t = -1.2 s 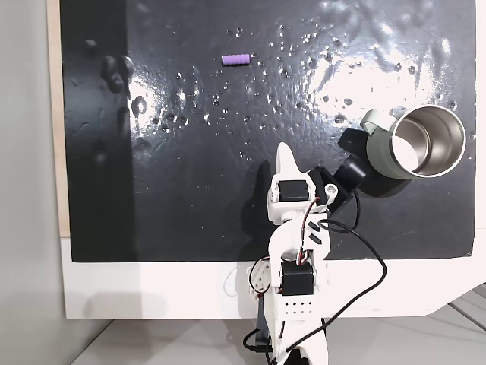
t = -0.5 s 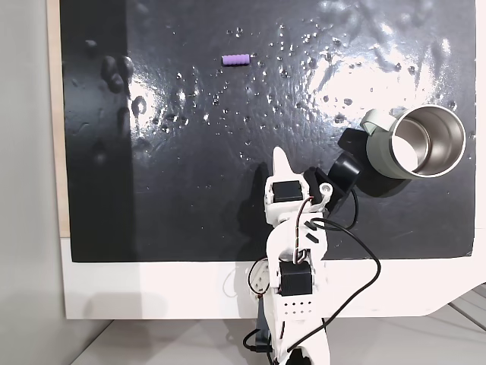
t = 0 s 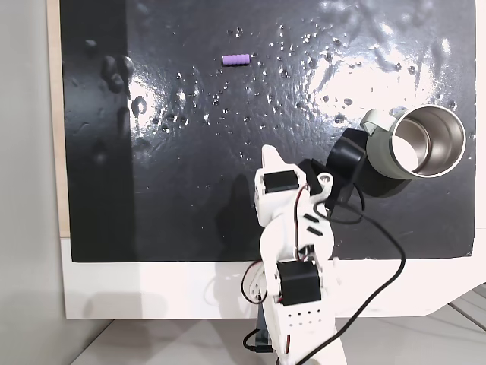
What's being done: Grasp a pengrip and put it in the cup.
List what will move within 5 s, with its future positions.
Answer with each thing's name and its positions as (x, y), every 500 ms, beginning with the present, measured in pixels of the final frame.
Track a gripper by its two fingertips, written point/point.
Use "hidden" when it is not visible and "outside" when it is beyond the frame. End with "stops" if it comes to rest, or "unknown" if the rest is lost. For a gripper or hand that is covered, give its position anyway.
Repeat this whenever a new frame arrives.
purple pen grip: (236, 59) hidden hidden hidden hidden hidden hidden (254, 47) (325, 87) (398, 132) (418, 154)
gripper: (268, 147)/(268, 147) (259, 103)/(260, 75) (240, 77)/(240, 43) (241, 67)/(242, 37) (238, 71)/(239, 44) (240, 72)/(240, 60) (242, 67)/(242, 66) (252, 49)/(252, 47) (328, 90)/(329, 89) (406, 139)/(407, 138) (432, 159)/(433, 158)

